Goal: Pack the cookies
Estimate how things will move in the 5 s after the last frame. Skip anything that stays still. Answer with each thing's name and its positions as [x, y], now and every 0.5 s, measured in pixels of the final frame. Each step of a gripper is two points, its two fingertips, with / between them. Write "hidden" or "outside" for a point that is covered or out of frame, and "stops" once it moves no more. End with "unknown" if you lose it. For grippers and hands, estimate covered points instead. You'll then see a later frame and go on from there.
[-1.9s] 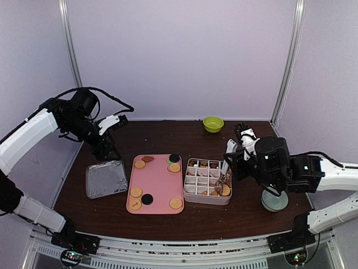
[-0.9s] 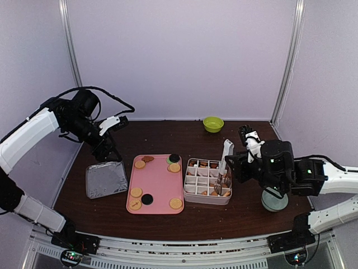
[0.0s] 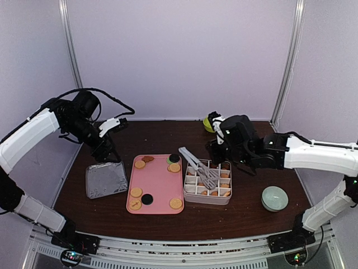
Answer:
metal tongs with white handle: [199, 169] [199, 169] [199, 169] [197, 167] [186, 159] [162, 171] [161, 179] stops
square tin lid with bunny picture: [106, 179] [106, 179] [106, 179] [106, 179] [106, 179] [106, 180] [101, 186] [100, 168] [114, 129] [121, 133] [122, 135]
robot's left gripper: [115, 148]/[120, 161] [90, 168]/[97, 178] [78, 181]/[86, 188] [77, 183]/[85, 190] [79, 184]/[86, 189] [83, 177]/[89, 179] [87, 178]/[87, 178] [87, 156]/[87, 156] [96, 109]/[96, 109] [102, 115]/[102, 115] [103, 117]/[103, 117]
robot's right gripper: [206, 147]/[213, 145] [191, 166]/[200, 160] [194, 168]/[201, 163] [201, 164]/[202, 164] [193, 155]/[193, 155] [167, 168]/[167, 168] [156, 175]/[166, 170] [152, 154]/[171, 149] [141, 150]/[158, 150] [134, 143]/[147, 145] [132, 138]/[139, 141]

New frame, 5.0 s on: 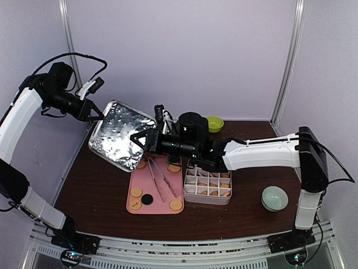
square tin lid with bunny picture: [123, 135] [140, 138] [200, 132] [206, 153] [205, 171] [206, 184] [206, 183] [206, 178] stops
robot's left gripper: [103, 117]/[103, 117] [100, 119]/[105, 122] [85, 119]/[97, 126] [82, 124]/[95, 130] [83, 124]/[95, 130] [84, 123]/[96, 129] [101, 130]/[109, 136] [112, 135]/[118, 142] [116, 143]/[121, 151] [141, 155]/[145, 164] [167, 156]/[172, 164]
robot's right gripper: [131, 138]/[136, 140] [148, 139]/[149, 140] [207, 131]/[209, 130] [210, 153]/[211, 151] [206, 176]/[207, 173] [204, 198]/[209, 180] [205, 203]/[213, 184] [203, 207]/[214, 187] [203, 200]/[215, 183] [197, 190]/[212, 176] [236, 180]/[250, 175]

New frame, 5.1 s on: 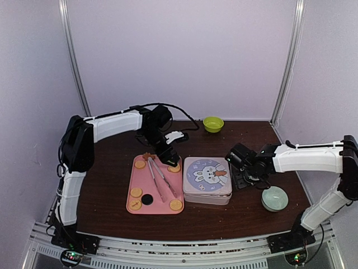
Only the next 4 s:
robot's left gripper: [170, 157]/[176, 166] [180, 156]/[187, 165] [177, 159]/[183, 168] [162, 150]/[169, 158] [138, 142]/[148, 153] [99, 147]/[111, 154] [88, 149]/[101, 155] [83, 148]/[99, 152] [79, 145]/[96, 149]
robot's right gripper: [238, 181]/[253, 177] [239, 186]/[253, 182] [236, 188]/[250, 183] [231, 183]/[244, 178] [221, 169]/[234, 165] [189, 177]/[201, 174] [202, 149]/[225, 146] [268, 144]/[290, 147] [278, 144]/[298, 149]

